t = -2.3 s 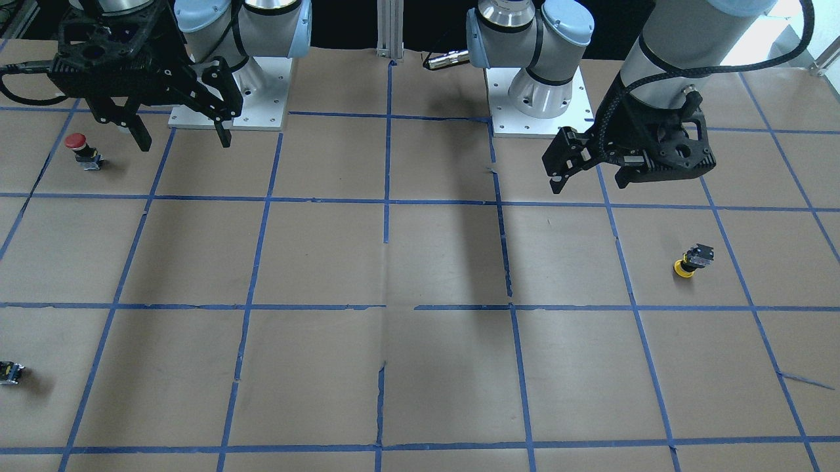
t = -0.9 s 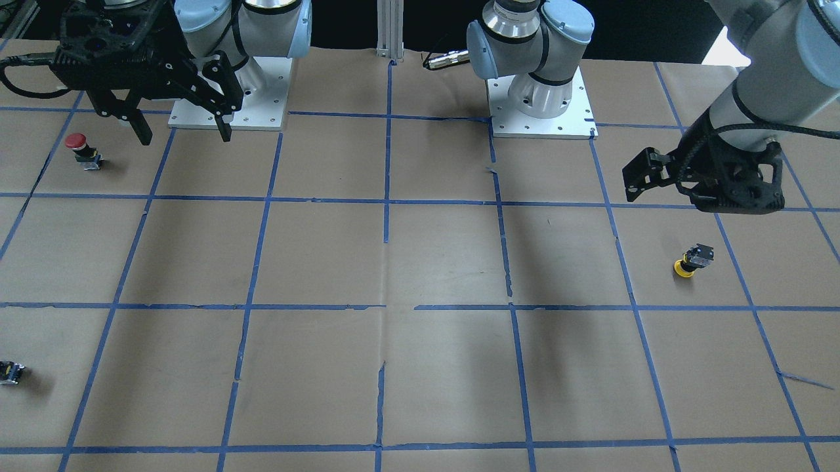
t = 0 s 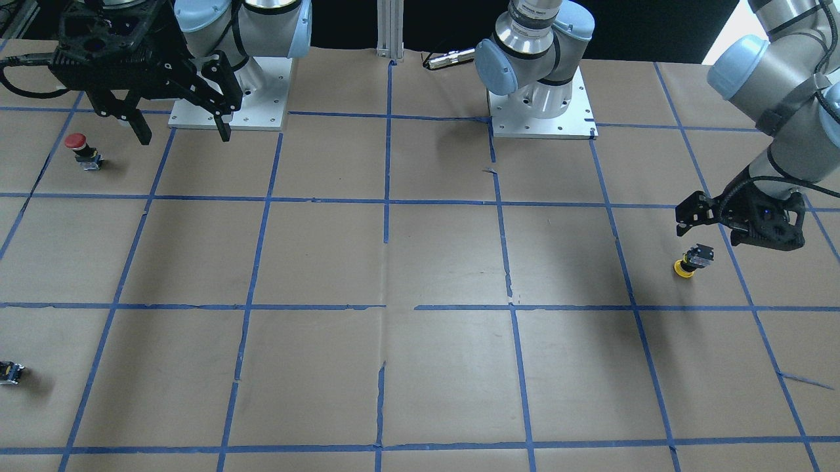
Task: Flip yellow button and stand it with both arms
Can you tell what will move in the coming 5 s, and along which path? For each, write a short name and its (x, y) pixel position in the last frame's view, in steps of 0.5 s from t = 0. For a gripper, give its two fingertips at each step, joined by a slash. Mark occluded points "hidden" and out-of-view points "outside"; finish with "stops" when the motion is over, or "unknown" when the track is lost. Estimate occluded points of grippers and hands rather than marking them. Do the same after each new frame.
yellow push button: (694, 261) (694, 261) (694, 261) (694, 261) (694, 261) (651, 245) (584, 222) (511, 181) (441, 124) (377, 55) (367, 33)
robot's left gripper: (733, 241)/(683, 232) (735, 246)/(689, 234) (727, 256)/(684, 243) (720, 262)/(681, 250) (708, 259)/(689, 254) (683, 245)/(664, 240) (596, 224)/(577, 217) (496, 170)/(482, 156) (425, 108)/(417, 87) (385, 59)/(380, 31) (370, 32)/outside
robot's right gripper: (224, 137)/(152, 140) (224, 137)/(152, 140) (224, 137)/(152, 140) (224, 137)/(152, 140) (224, 137)/(152, 140) (224, 136)/(152, 140) (224, 136)/(152, 140) (219, 137)/(147, 140) (188, 135)/(129, 140) (211, 90)/(178, 104) (227, 68)/(211, 91)

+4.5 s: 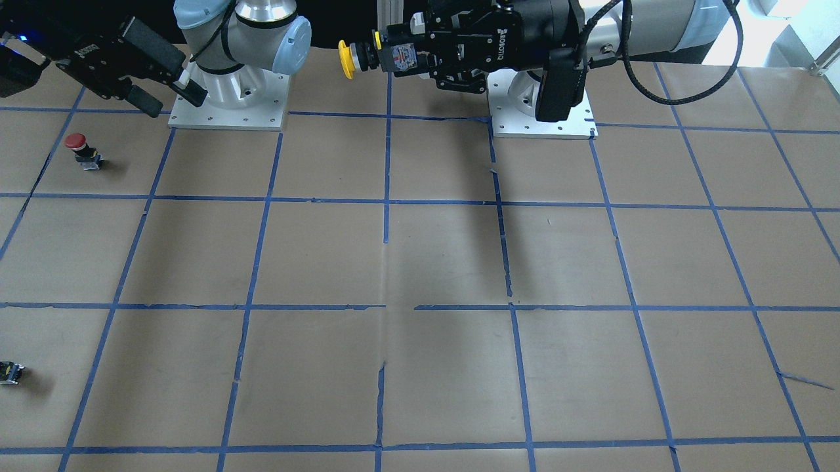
yellow push button: (378, 56) (368, 34) (358, 12) (351, 3) (345, 0) hidden hidden hidden hidden hidden (199, 105)
robot's left gripper: (386, 62)/(381, 33) (371, 33)/(369, 1) (366, 18)/outside (357, 15)/outside (357, 13)/outside (356, 9)/outside (356, 1)/outside (356, 3)/outside (361, 14)/outside (385, 49)/outside (465, 128)/(452, 84)
robot's right gripper: (210, 92)/(175, 105) (227, 69)/(210, 91) (246, 23)/(244, 55) outside/(296, 14) outside/(308, 26) outside/(317, 19) outside/(321, 2) outside outside (294, 14)/(288, 30) (195, 101)/(178, 100)

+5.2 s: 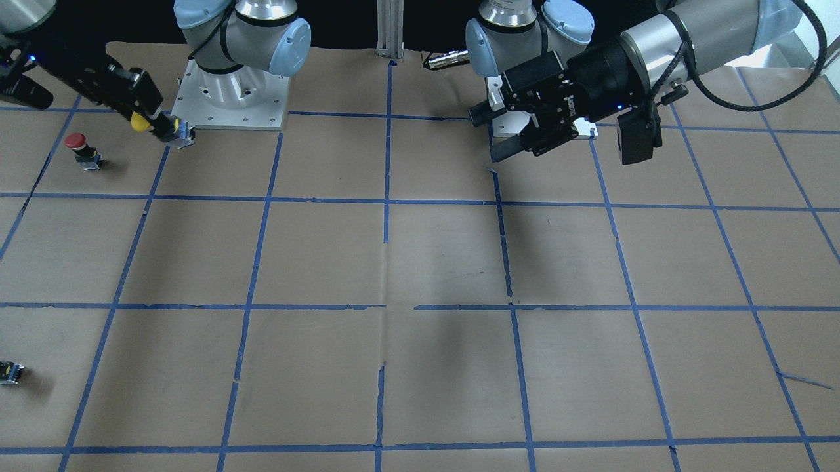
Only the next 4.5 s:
yellow push button: (163, 128) (105, 174) (48, 219) (33, 236) (38, 239) stops
robot's left gripper: (488, 154)/(468, 122) (558, 200)/(518, 190) (578, 211)/(520, 208) (604, 215)/(542, 211) (614, 214)/(553, 210) (615, 213)/(554, 210) (623, 208)/(562, 205) (629, 205)/(567, 202) stops
robot's right gripper: (166, 126)/(145, 122) (81, 187)/(60, 176) (33, 226)/(17, 212) (42, 240)/(27, 229) (41, 242)/(23, 232) (34, 240)/outside (13, 210)/outside (123, 171)/(47, 170) (228, 142)/(156, 147) (244, 135)/(175, 138)

